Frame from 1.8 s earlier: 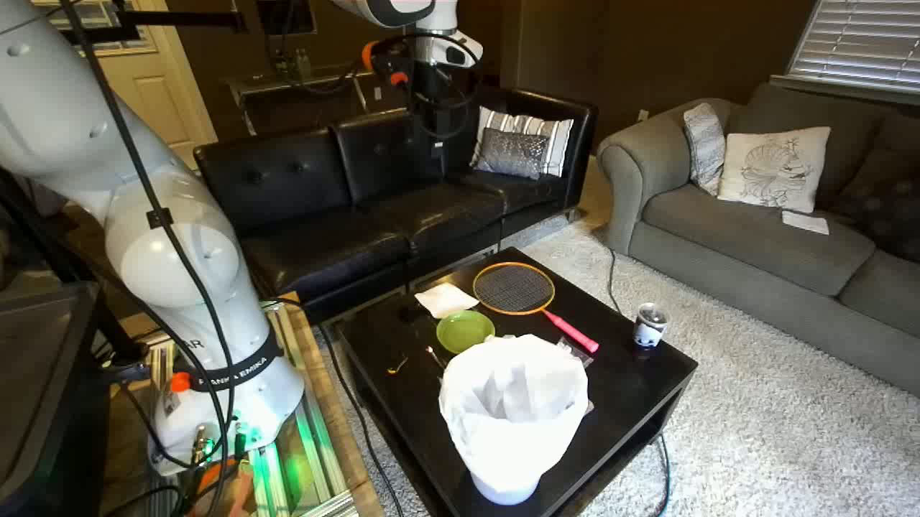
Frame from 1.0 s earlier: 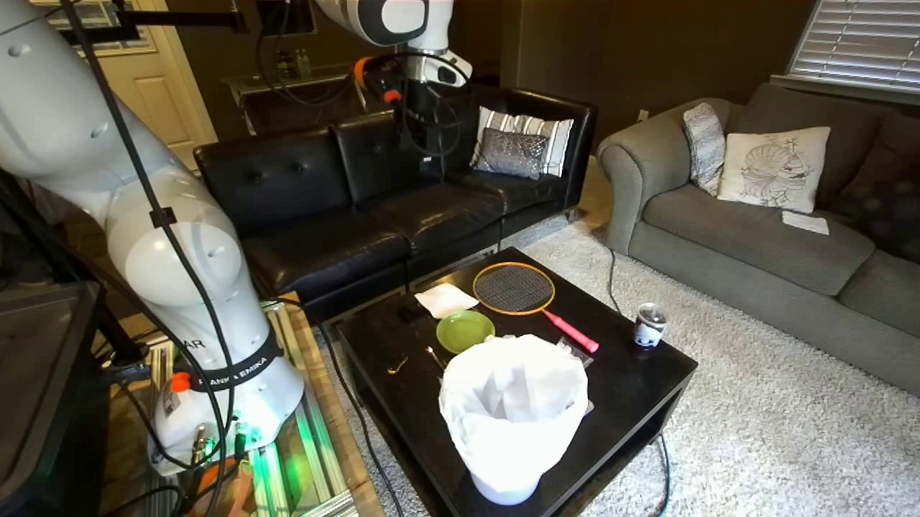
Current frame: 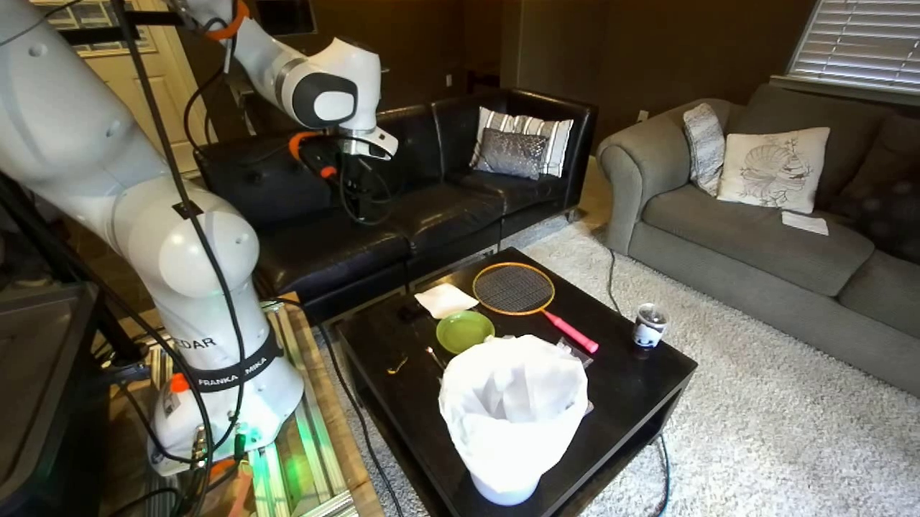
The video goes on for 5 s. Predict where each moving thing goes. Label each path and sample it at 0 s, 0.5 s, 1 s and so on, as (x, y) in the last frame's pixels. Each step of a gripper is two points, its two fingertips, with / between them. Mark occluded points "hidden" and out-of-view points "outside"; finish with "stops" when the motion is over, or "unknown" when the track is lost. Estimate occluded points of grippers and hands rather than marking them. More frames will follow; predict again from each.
gripper: (358, 227)/(339, 207) (358, 227)/(339, 207) (356, 229)/(337, 208) (335, 252)/(313, 235) (345, 259)/(323, 243) (343, 268)/(322, 252) (363, 294)/(340, 280) (371, 304)/(349, 291) (385, 310)/(362, 298) (389, 310)/(366, 299) (392, 322)/(366, 313)

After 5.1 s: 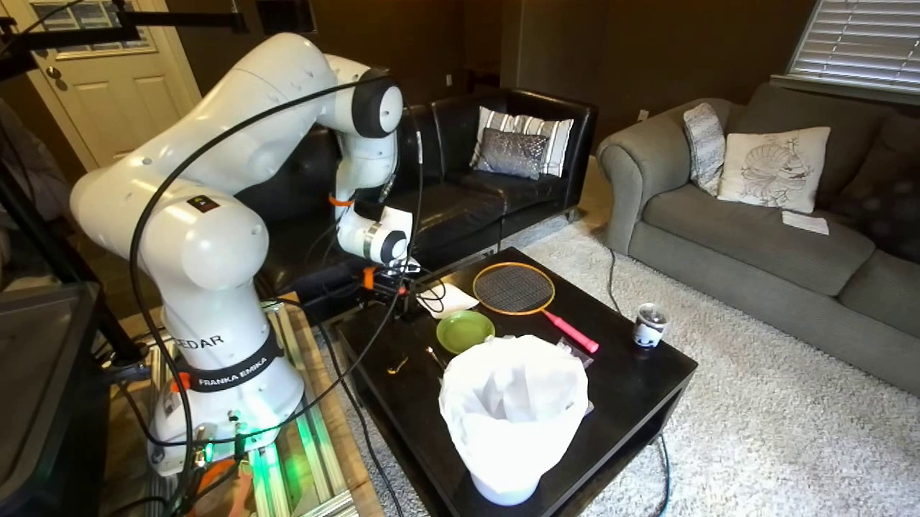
gripper: (394, 324)/(367, 315) (401, 343)/(374, 336) (401, 347)/(373, 340) (402, 362)/(374, 355) (405, 368)/(377, 361) (406, 374)/(383, 368) (404, 376)/(393, 373) (404, 376)/(394, 374) (406, 371)/(396, 369) (408, 361)/(398, 362) (409, 359)/(399, 360)

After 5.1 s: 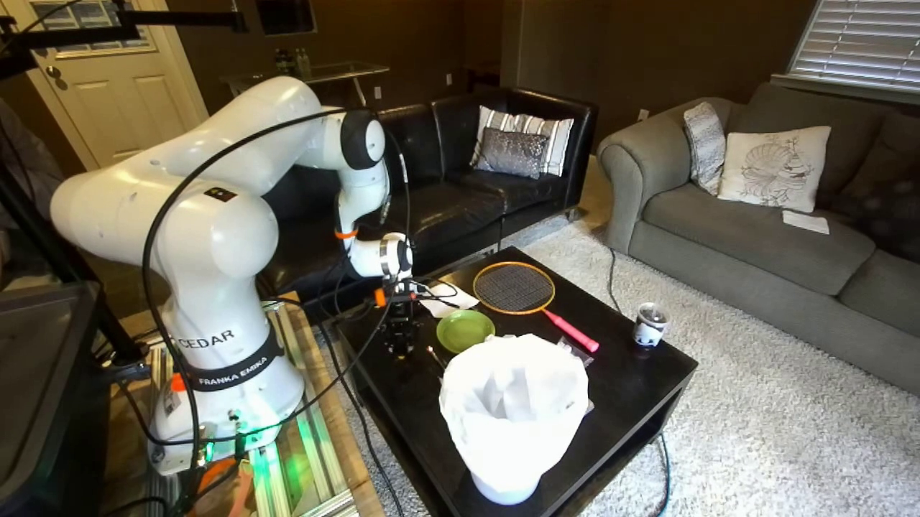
gripper: (410, 360)/(399, 361) (403, 371)/(392, 370) (400, 379)/(388, 375) (405, 365)/(379, 358) (406, 356)/(377, 351) (406, 355)/(377, 352) (408, 356)/(379, 354) (408, 357)/(379, 356) (407, 355)/(378, 355) (408, 354)/(379, 354) (407, 356)/(389, 356)

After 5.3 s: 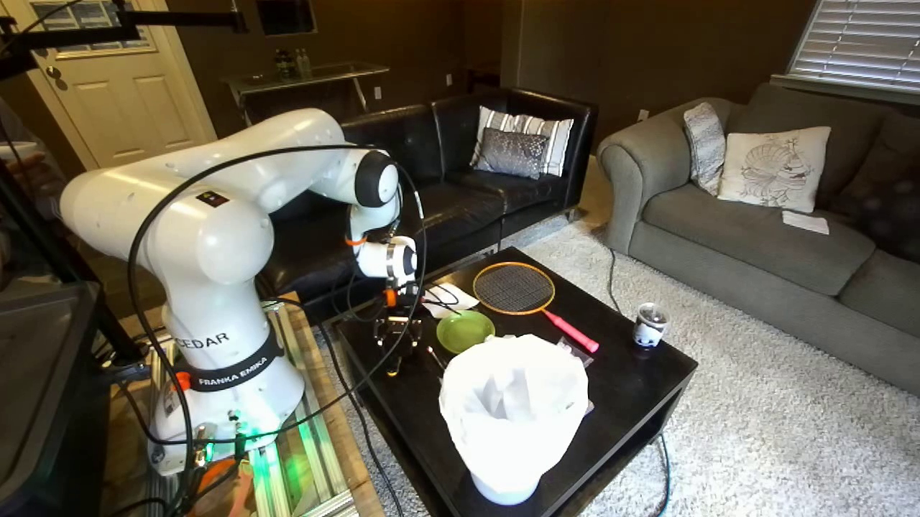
small yellow rubber band: (395, 369) (395, 369) (396, 368) (399, 365) (404, 357) (405, 353) hidden hidden hidden hidden hidden
gripper: (413, 354)/(387, 354) (410, 358)/(390, 358) (405, 361)/(394, 361) (409, 356)/(399, 355) (414, 351)/(403, 349) (413, 343)/(404, 341) (413, 332)/(403, 330) (413, 324)/(403, 322) (406, 318)/(397, 316) (402, 308)/(391, 307) (394, 294)/(384, 293)

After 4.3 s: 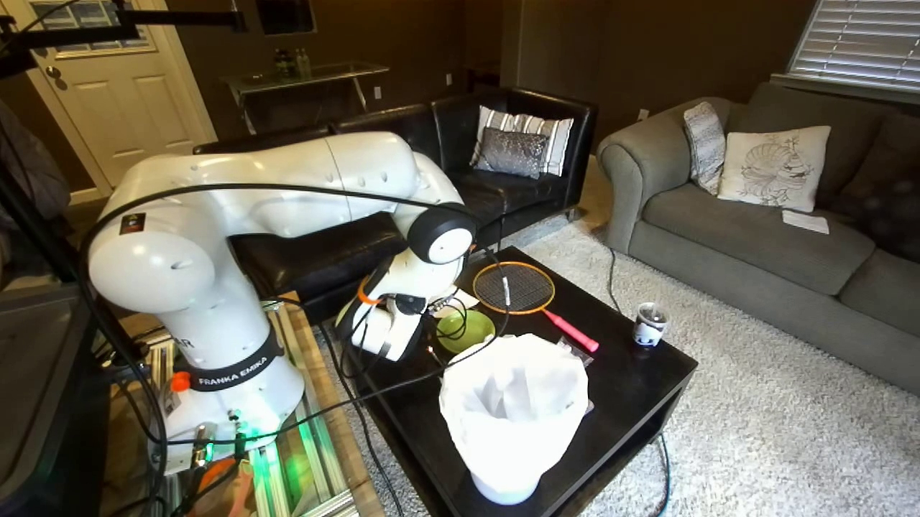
gripper: (402, 307)/(392, 306) (399, 305)/(388, 304) (393, 280)/(382, 278) (414, 262)/(403, 259) (421, 270)/(399, 263) (423, 272)/(395, 263) (419, 284)/(390, 278) (425, 285)/(398, 281) (427, 288)/(402, 283) (430, 291)/(406, 285) (438, 293)/(415, 286)

